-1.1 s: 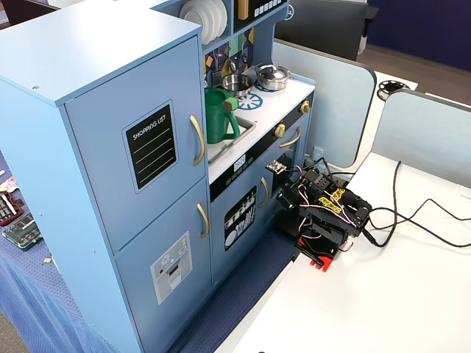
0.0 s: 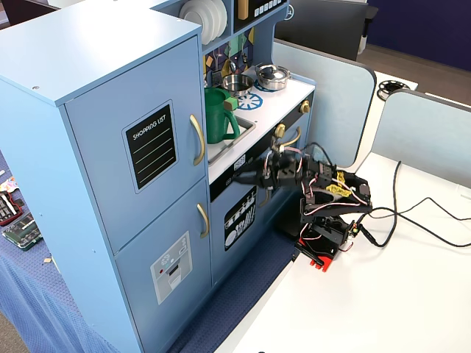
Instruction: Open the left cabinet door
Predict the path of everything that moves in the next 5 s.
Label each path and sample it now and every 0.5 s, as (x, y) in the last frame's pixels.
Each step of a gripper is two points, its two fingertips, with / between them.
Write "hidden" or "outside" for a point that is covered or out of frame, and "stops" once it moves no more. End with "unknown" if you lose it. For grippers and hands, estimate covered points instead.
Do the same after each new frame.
blue cabinet door with shopping list: (147, 141) (147, 141) (147, 141) (147, 141) (153, 145) (159, 148) (162, 150) (166, 156) (173, 166) stops
black robot gripper: (233, 179)/(235, 171) (221, 173)/(222, 163) (209, 166)/(210, 155) (197, 160)/(197, 146) (215, 158)/(214, 145) (233, 156)/(231, 144) (236, 148)/(235, 138) (230, 168)/(229, 156) (240, 185)/(239, 173) (238, 172)/(238, 160) (247, 180)/(246, 170)

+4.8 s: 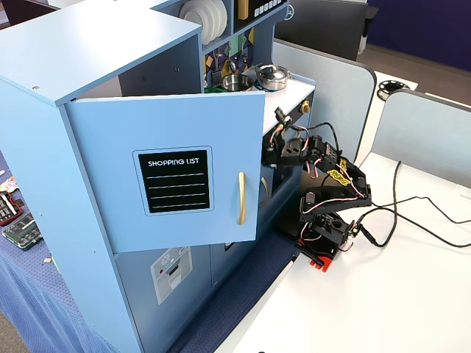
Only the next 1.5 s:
black robot gripper: (238, 163)/(238, 152) (259, 207)/(258, 197) (266, 209)/(264, 199) (272, 212)/(270, 202)

